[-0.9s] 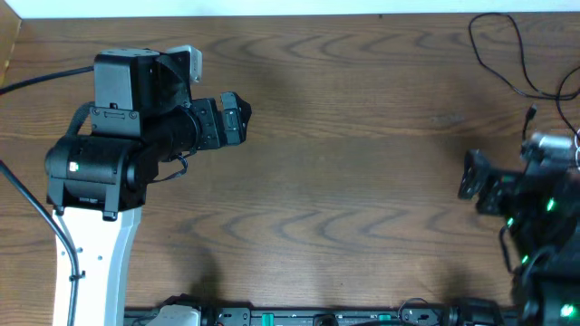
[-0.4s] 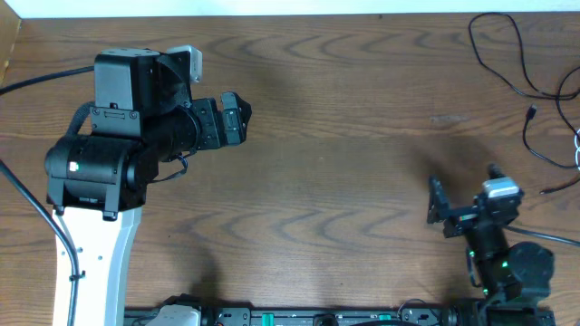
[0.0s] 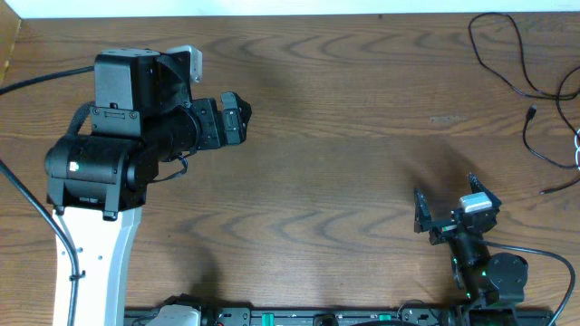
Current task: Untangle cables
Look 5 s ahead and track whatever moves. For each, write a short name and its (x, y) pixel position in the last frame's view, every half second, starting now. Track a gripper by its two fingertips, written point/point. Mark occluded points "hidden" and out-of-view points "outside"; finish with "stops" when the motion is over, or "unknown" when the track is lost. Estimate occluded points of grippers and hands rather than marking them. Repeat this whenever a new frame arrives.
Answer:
robot's left gripper: (199, 113)/(248, 109) (199, 113)/(248, 109) (199, 113)/(248, 109) (199, 113)/(248, 109) (192, 118)/(243, 116) (136, 171)/(192, 164) (151, 169)/(201, 167) (165, 182)/(211, 180) stops
robot's right gripper: (417, 188)/(467, 176) (431, 183)/(484, 179) stops

